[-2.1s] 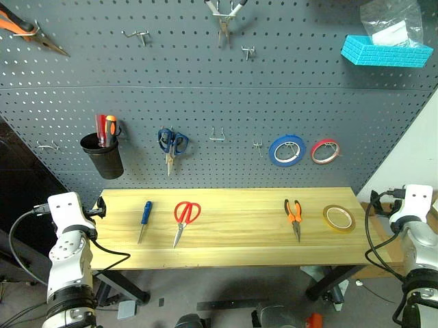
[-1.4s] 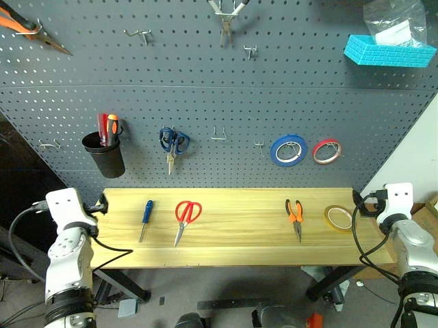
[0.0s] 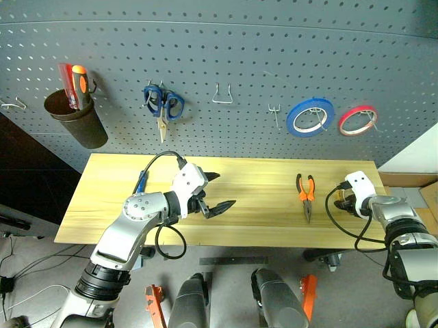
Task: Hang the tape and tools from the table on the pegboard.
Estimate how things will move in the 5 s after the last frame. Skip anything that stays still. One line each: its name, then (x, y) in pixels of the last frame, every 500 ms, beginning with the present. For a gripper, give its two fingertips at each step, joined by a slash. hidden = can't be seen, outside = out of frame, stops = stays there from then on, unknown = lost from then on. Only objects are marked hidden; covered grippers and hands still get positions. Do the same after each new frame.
yellow tape roll: (351, 200) (341, 192) (321, 171) (289, 134) (274, 122) (277, 123) (277, 122) (276, 122) stops
orange and black pliers: (306, 195) (307, 195) (307, 195) hidden (311, 197) (308, 195) (308, 195) (307, 194) (303, 194) (284, 185) (252, 143)
left gripper: (236, 201)/(220, 175) (235, 197)/(219, 170) (232, 190)/(215, 164) (226, 180)/(206, 155) (224, 178)/(204, 153) (227, 185)/(210, 160) (228, 187)/(212, 162) (228, 188)/(212, 162) (219, 188)/(201, 165) (203, 185)/(181, 166) (190, 174)/(165, 156)
right gripper: (337, 203)/(359, 202) (331, 203)/(346, 200) (310, 189)/(324, 184) (275, 155)/(289, 149) (265, 189)/(283, 170) (282, 193)/(314, 183) (293, 189)/(323, 187) (298, 186)/(318, 185) (295, 186)/(309, 185) (274, 177)/(290, 176) (238, 135)/(259, 132)

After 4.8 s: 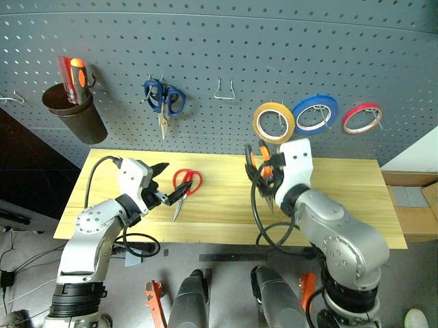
orange and black pliers: (261, 174) (237, 98) (227, 59) (233, 44) (242, 42) (235, 62) (232, 71) (229, 87) stops
left gripper: (192, 181)/(169, 163) (187, 163)/(160, 146) (188, 158)/(161, 141) (191, 155)/(164, 138) (195, 153)/(168, 135) (196, 152)/(168, 133) (196, 150)/(170, 131) (197, 149)/(170, 131) (197, 176)/(169, 163) (196, 202)/(167, 195) (188, 202)/(168, 199)
right gripper: (248, 165)/(269, 161) (222, 91)/(245, 87) (210, 48)/(236, 44) (215, 30)/(242, 28) (225, 28)/(251, 27) (220, 50)/(242, 51) (218, 61)/(240, 61) (211, 49)/(257, 51) (217, 111)/(252, 104) (223, 174)/(247, 157) (227, 190)/(248, 170)

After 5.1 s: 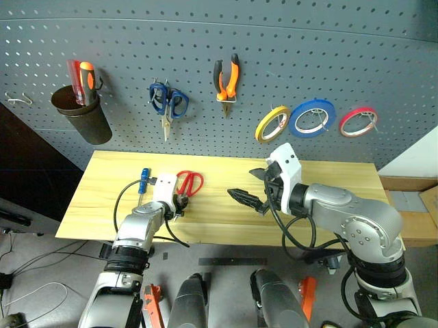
orange and black pliers: (227, 84) (225, 83) (226, 84) (226, 84) (227, 84) (228, 84) (227, 84) (227, 84) (224, 81) (220, 79) (218, 77)
red-handled scissors: (187, 190) (181, 193) (176, 157) (167, 118) (157, 113) (167, 120) (165, 111) (166, 109) (162, 108) (157, 107) (153, 106)
blue screwdriver: (143, 187) (142, 187) (143, 187) hidden (142, 187) (143, 187) hidden (142, 187) (139, 186) (135, 186) (127, 187)
left gripper: (186, 201)/(168, 198) (176, 206)/(170, 204) (170, 175)/(164, 173) (161, 140)/(155, 137) (152, 135)/(146, 132) (160, 139)/(154, 137) (173, 172)/(148, 159) (149, 188)/(118, 186) (142, 187)/(118, 184) (138, 186)/(124, 184) (131, 185)/(124, 184)
right gripper: (227, 191)/(249, 171) (229, 189)/(250, 169) (233, 196)/(250, 164) (235, 196)/(251, 161) (235, 191)/(250, 156) (229, 170)/(249, 133) (227, 165)/(250, 130) (209, 179)/(235, 160) (200, 175)/(225, 156) (194, 173)/(218, 153) (189, 168)/(214, 146)

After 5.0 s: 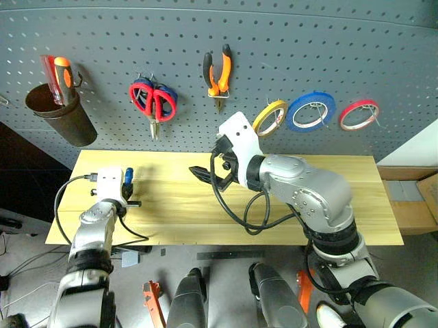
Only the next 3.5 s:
yellow tape roll: (269, 119) (273, 120) (275, 120) (274, 122) (270, 125) (262, 124) hidden (257, 135)
orange and black pliers: (218, 77) (222, 77) (226, 78) (225, 81) (223, 84) (215, 86) (216, 92) (213, 102)
red-handled scissors: (153, 106) (159, 105) (162, 105) (161, 107) (161, 110) (153, 112) (157, 117) (159, 126)
blue screwdriver: (127, 187) (113, 163) (72, 52) (38, 24) (44, 47) (73, 104) hidden (90, 122)
left gripper: (131, 185)/(124, 184) (120, 160)/(109, 159) (81, 54)/(62, 50) (47, 22)/(29, 18) (51, 39)/(30, 37) (72, 59)/(31, 57) (87, 5)/(18, 0) (192, 135)/(155, 128)
right gripper: (189, 168)/(214, 146) (181, 172)/(202, 135) (179, 167)/(198, 128) (176, 126)/(203, 94) (171, 124)/(198, 87) (170, 128)/(196, 91) (178, 124)/(202, 88) (233, 171)/(255, 143)

